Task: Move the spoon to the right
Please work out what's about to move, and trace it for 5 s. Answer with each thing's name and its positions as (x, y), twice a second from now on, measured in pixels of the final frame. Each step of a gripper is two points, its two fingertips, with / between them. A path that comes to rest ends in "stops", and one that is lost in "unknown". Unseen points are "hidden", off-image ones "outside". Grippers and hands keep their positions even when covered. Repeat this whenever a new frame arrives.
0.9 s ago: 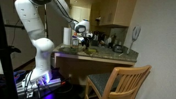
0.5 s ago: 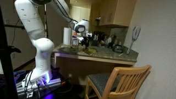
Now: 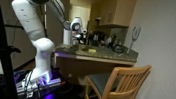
gripper: (85, 45)/(80, 43) (83, 43)/(79, 42) (79, 42)/(73, 40) (74, 35)/(68, 33) (76, 41)/(72, 39) (82, 46)/(79, 44) (84, 47)/(80, 46) (85, 51)/(82, 49) (86, 51)/(84, 49) stops

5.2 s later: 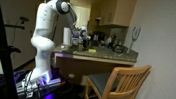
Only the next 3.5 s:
dark spoon: (84, 49) (85, 47) (88, 42) (89, 41) (92, 44) (96, 47) (99, 50) (100, 52)
gripper: (85, 50)/(85, 50) (86, 49)/(85, 49) (88, 43)/(88, 43) (89, 43)/(89, 43) (96, 46)/(96, 46) (98, 47)/(98, 47) (100, 51)/(100, 50) (102, 52)/(102, 52)

